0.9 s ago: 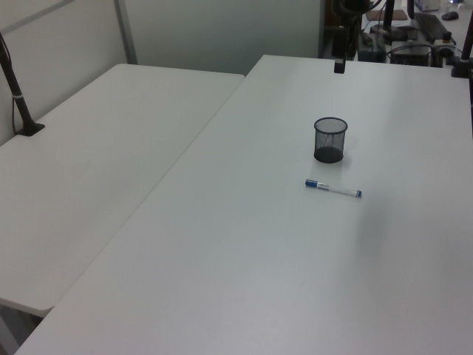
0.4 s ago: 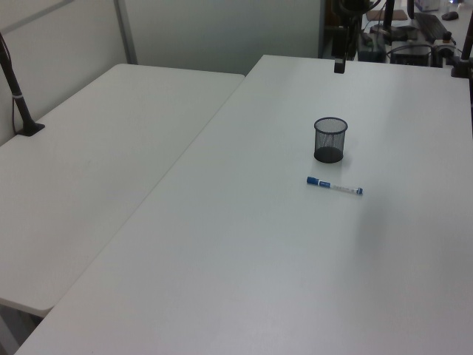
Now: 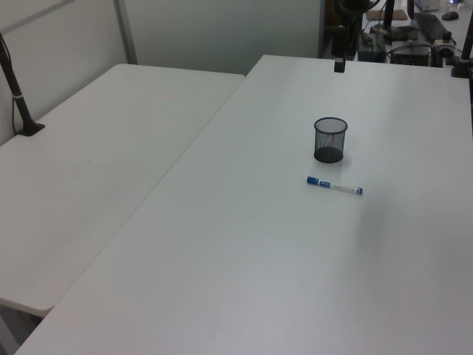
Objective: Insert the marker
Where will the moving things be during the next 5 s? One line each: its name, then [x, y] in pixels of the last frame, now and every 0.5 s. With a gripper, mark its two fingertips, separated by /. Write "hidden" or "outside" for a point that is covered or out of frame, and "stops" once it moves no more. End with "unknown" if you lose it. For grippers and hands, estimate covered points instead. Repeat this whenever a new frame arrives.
gripper: [350, 56]/[340, 71] [351, 56]/[340, 71] [353, 60]/[342, 76] [354, 83]/[345, 100] [357, 114]/[351, 132] [345, 136]/[339, 153] [327, 162]/[322, 176] [320, 174]/[316, 185] [318, 175]/[313, 186] [317, 178]/[314, 186] [316, 181]/[314, 185]

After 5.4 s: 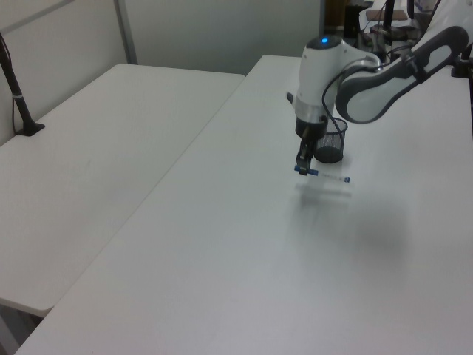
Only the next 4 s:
blue and white marker: [322, 174] [312, 134] [326, 101] [327, 100] [319, 106] [320, 123] [325, 133] stops
gripper: [306, 171]/[304, 175] [294, 125]/[292, 129] [314, 91]/[311, 94] [315, 93]/[312, 95] [305, 94]/[302, 97] [308, 105]/[304, 109] [315, 91]/[300, 106] [320, 90]/[307, 108] [343, 66]/[332, 83]

